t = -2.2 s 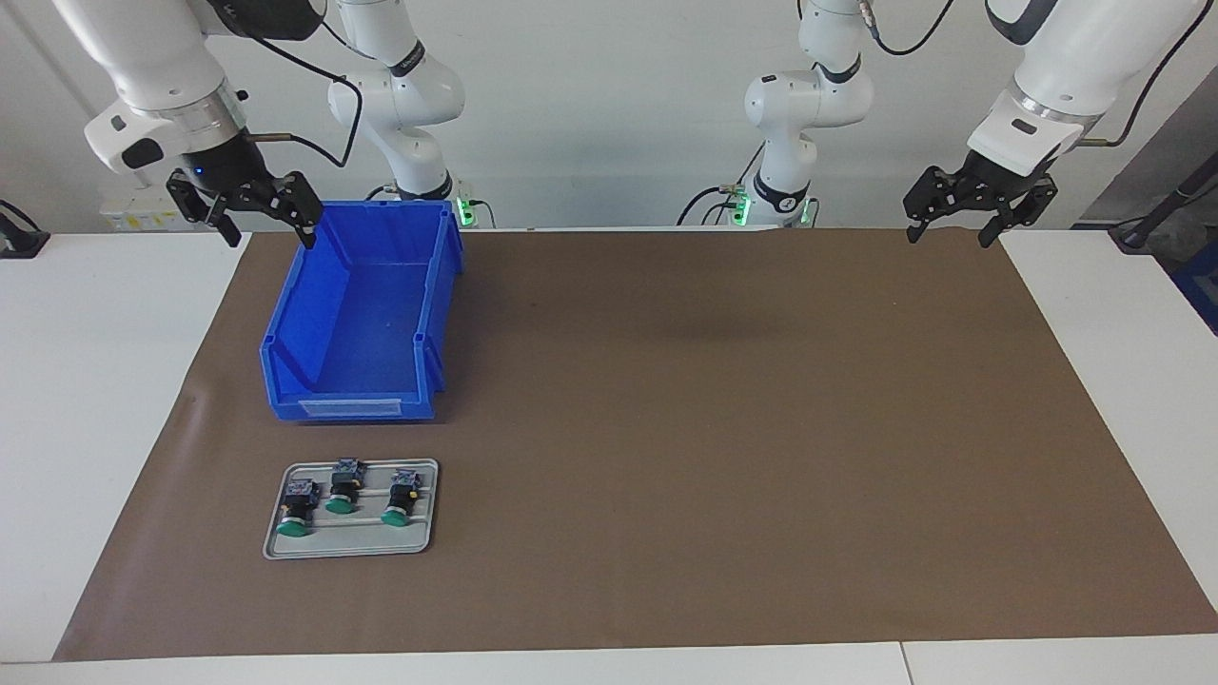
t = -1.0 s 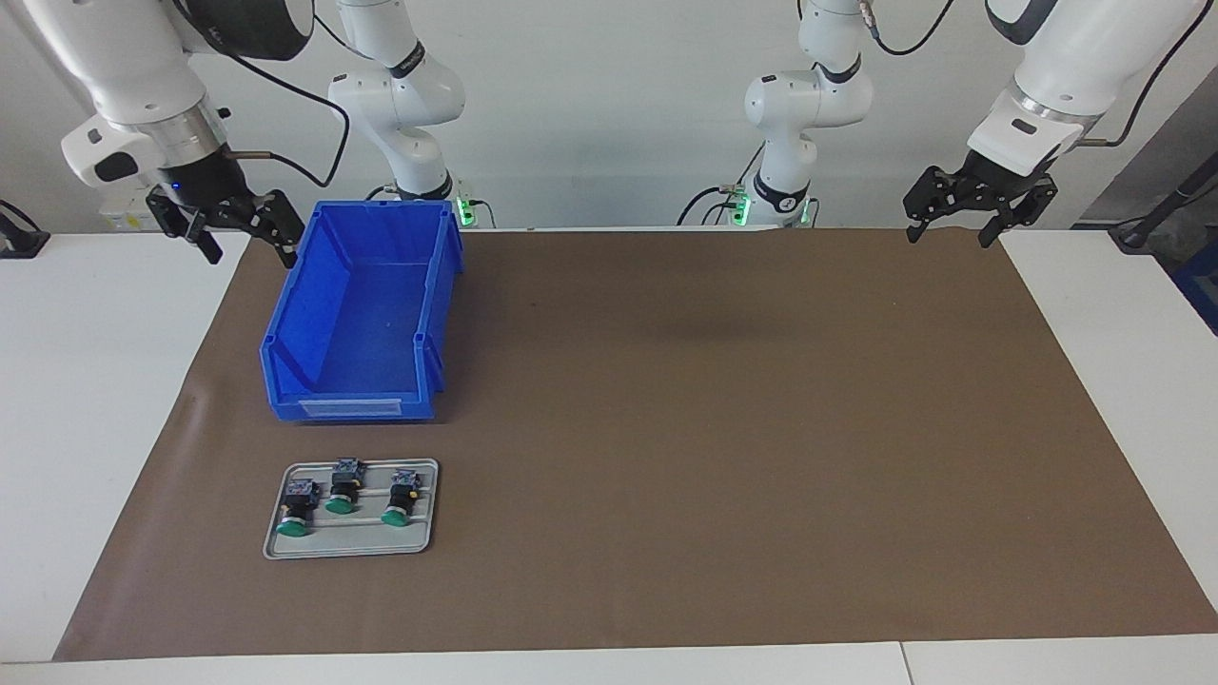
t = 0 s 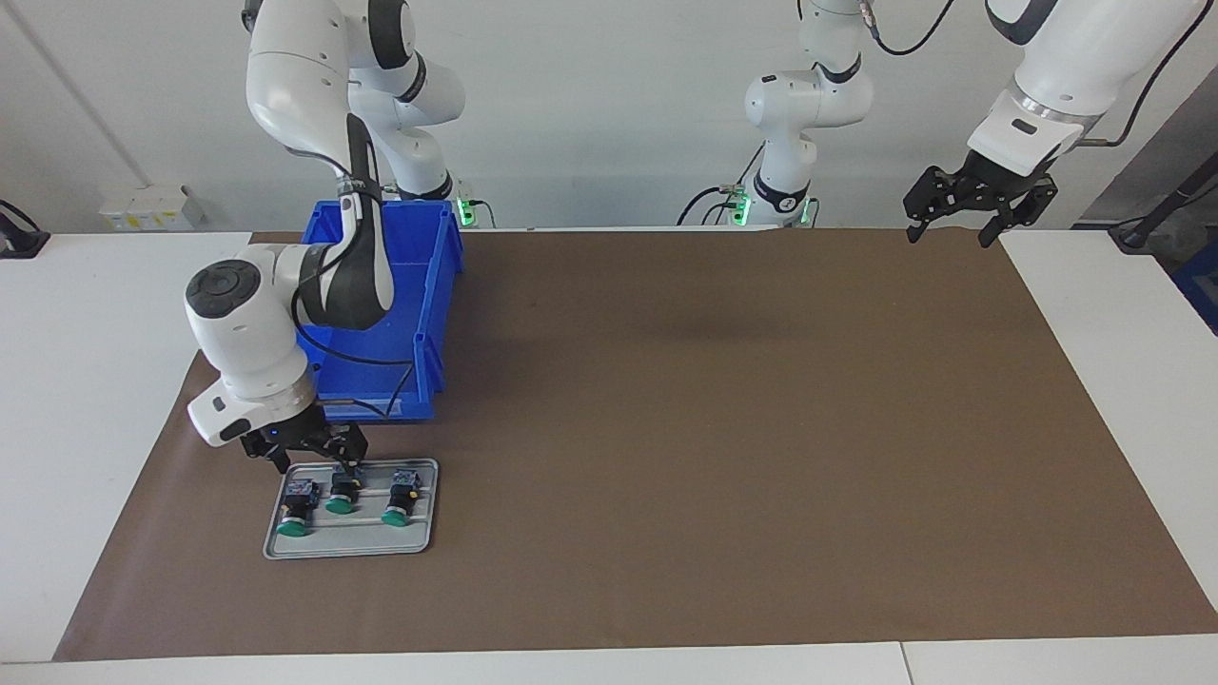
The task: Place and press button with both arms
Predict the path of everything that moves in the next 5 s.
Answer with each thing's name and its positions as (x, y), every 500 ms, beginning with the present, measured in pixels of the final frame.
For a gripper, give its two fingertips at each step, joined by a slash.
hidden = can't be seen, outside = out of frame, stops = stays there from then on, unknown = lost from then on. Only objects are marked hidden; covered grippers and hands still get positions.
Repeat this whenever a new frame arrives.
green-capped push button: (344, 485) (344, 485) (344, 485) (343, 485) (328, 487) (326, 486) (444, 448) (563, 411) (658, 381) stops
robot's right gripper: (292, 472)/(354, 475) (315, 489)/(373, 491) (322, 487)/(374, 488) (336, 485)/(366, 486) (314, 488)/(341, 490) (316, 488)/(337, 501) (481, 453)/(493, 473) (628, 392)/(634, 412) (660, 377)/(664, 395) (649, 381)/(653, 399) (647, 367)/(655, 402)

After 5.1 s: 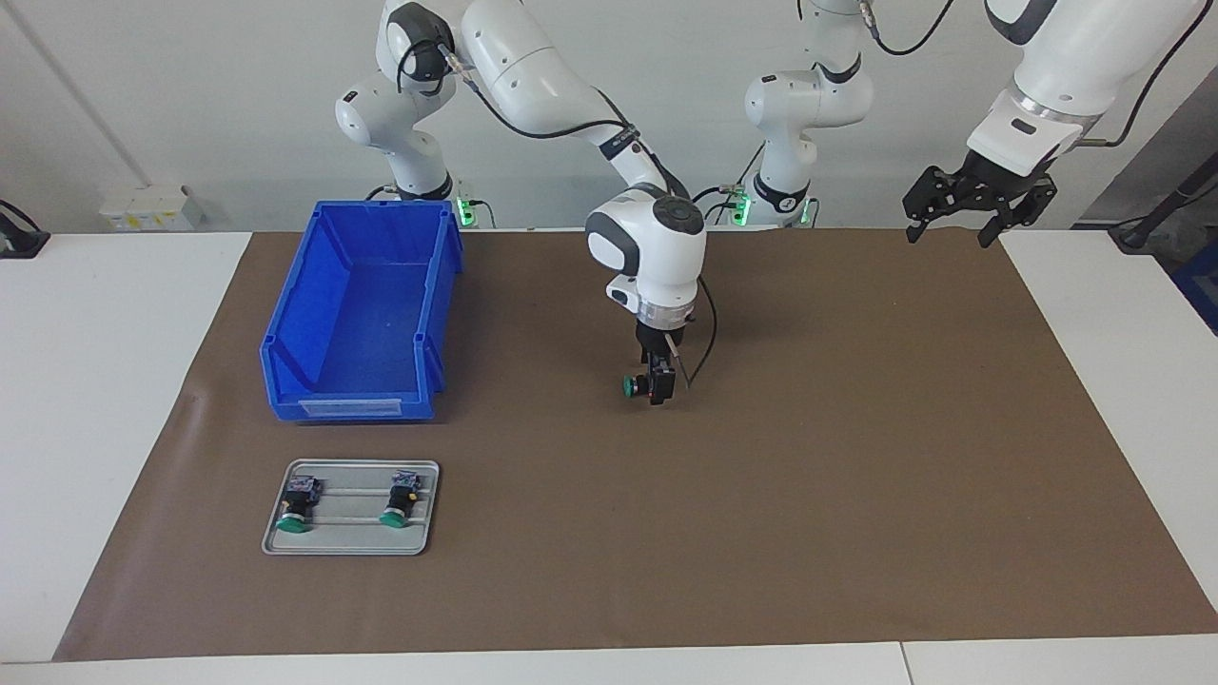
robot's left gripper: (915, 236)/(983, 239) (912, 242)/(982, 247) (875, 241)/(946, 262) (830, 245)/(887, 282) (770, 254)/(805, 300) (716, 293)/(733, 340) (670, 321)/(681, 365) (624, 354)/(636, 396) (619, 368)/(632, 408) stops
robot's right gripper: (646, 364)/(656, 402) (560, 352)/(579, 393) (424, 345)/(459, 382) (284, 303)/(338, 327) (198, 247)/(265, 259) (211, 244)/(278, 254) (214, 250)/(280, 261) (232, 251)/(300, 262) stops

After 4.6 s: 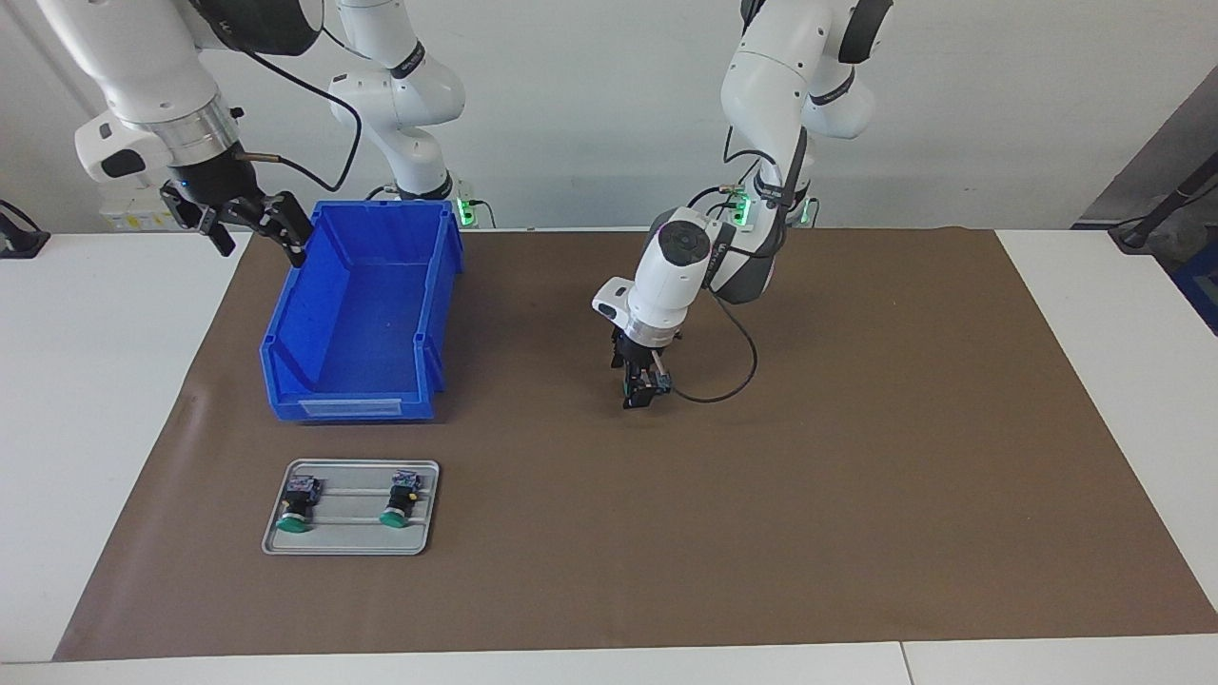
green-capped push button: (649, 384) (649, 384) (651, 384) (665, 386) (680, 387) (691, 390) (697, 390) (707, 388) (716, 380) (721, 372) (725, 373)
robot's left gripper: (616, 368)/(628, 405) (621, 373)/(630, 403) (628, 381)/(634, 400) (645, 378)/(655, 396) (665, 380)/(676, 401) (668, 386)/(682, 406) (678, 383)/(691, 404) (692, 385)/(705, 405) (706, 366)/(718, 385) stops

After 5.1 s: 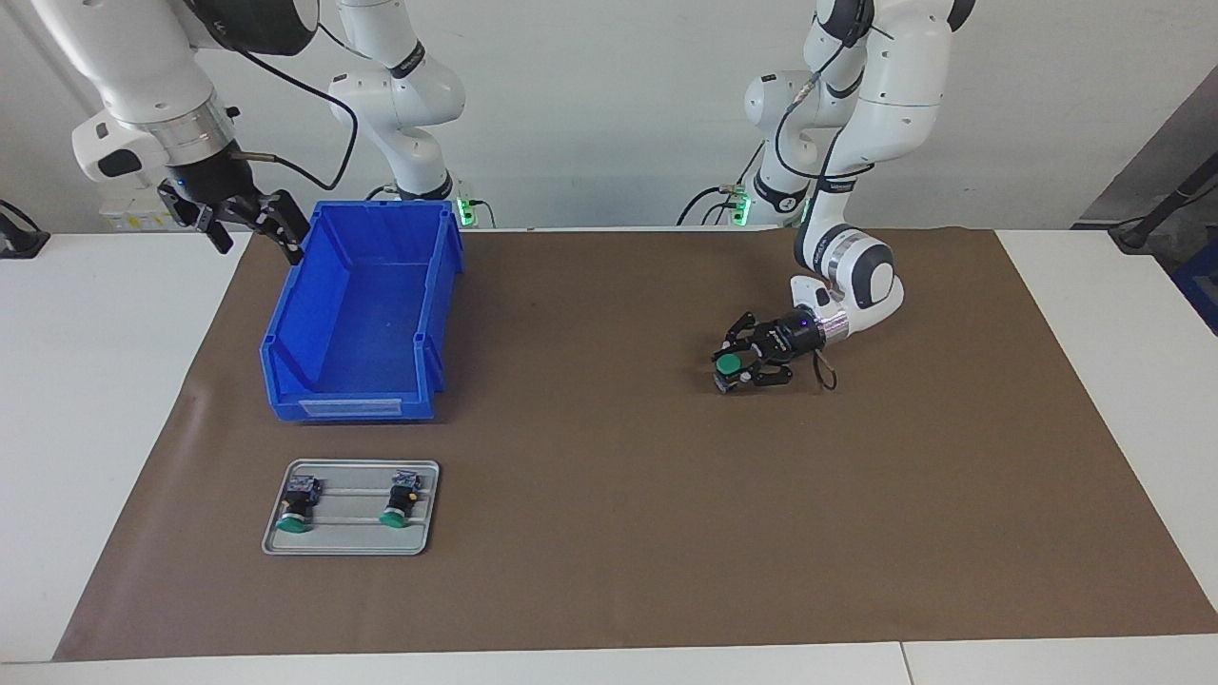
robot's left gripper: (716, 360)/(727, 379) (718, 350)/(741, 388) (734, 342)/(757, 384) (782, 344)/(808, 386) (813, 356)/(851, 392) (804, 372)/(849, 401) (827, 361)/(866, 396) (857, 326)/(904, 360) (815, 311)/(822, 314) (752, 321)/(752, 321) (735, 356)/(735, 356)

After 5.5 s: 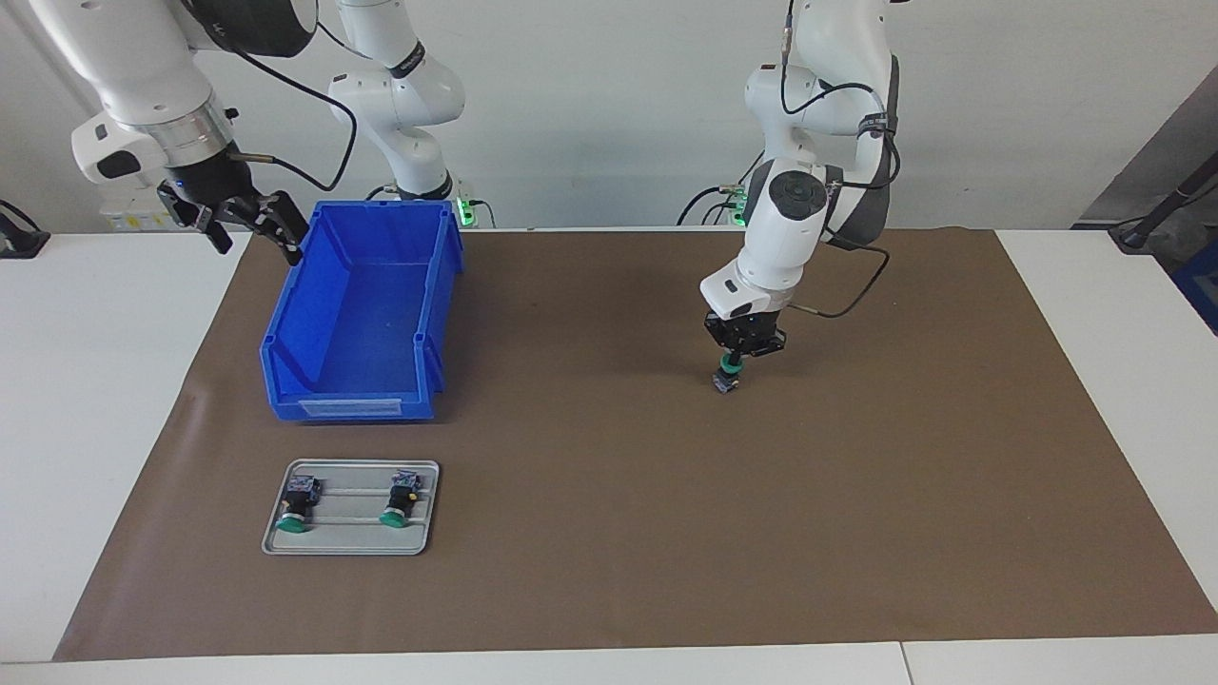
robot's left gripper: (733, 360)/(733, 360) (732, 362)/(733, 362) (735, 357)/(735, 357) (784, 344)/(787, 344) (858, 329)/(903, 335) (905, 274)/(972, 281) (917, 246)/(987, 254) stops
robot's right gripper: (228, 248)/(294, 259) (228, 248)/(294, 259) (228, 248)/(294, 259) (228, 248)/(294, 259) (238, 248)/(305, 258) (359, 272)/(425, 274) (550, 321)/(612, 319) (667, 339)/(724, 326) (691, 362)/(739, 345) (704, 366)/(750, 348) (706, 375)/(750, 356)

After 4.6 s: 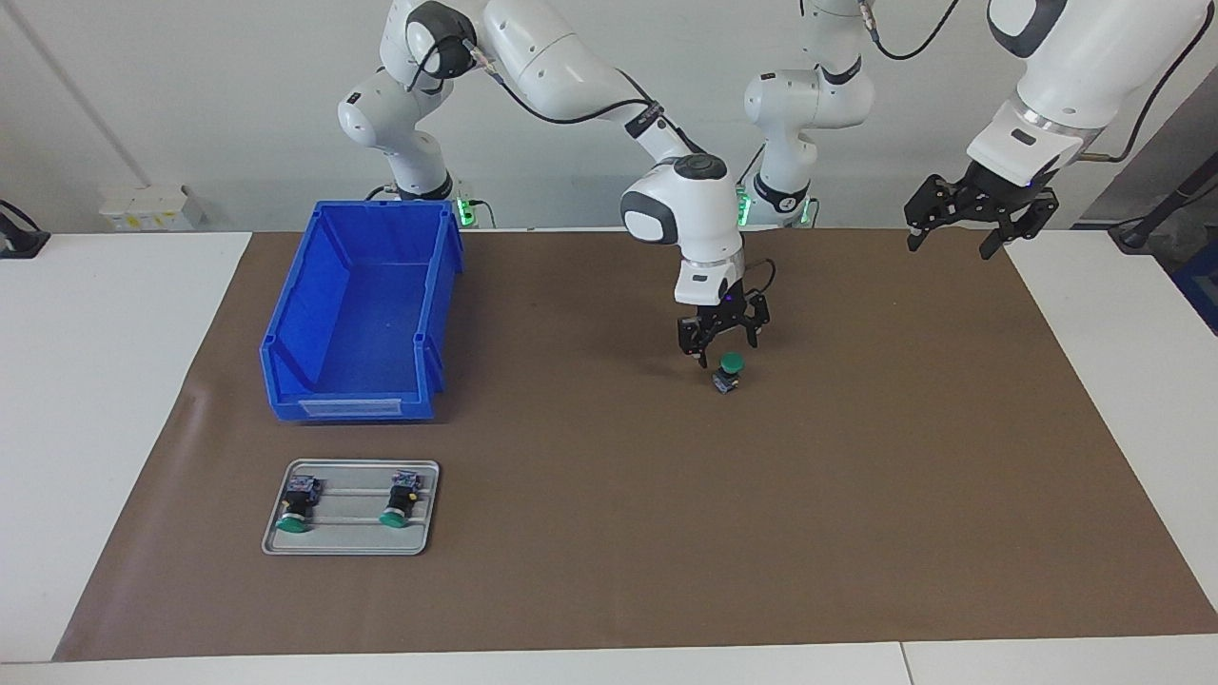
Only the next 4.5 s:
green-capped push button: (729, 373) (729, 373) (729, 373) (729, 373) (729, 373) (732, 366) (713, 362) (550, 353) (390, 342) (326, 330)
robot's right gripper: (704, 366)/(750, 348) (707, 375)/(751, 355) (709, 374)/(753, 354) (713, 373)/(750, 357) (721, 371)/(740, 362) (724, 366)/(740, 359) (669, 353)/(692, 348) (505, 348)/(531, 345) (350, 339)/(375, 336) (311, 327)/(333, 324)

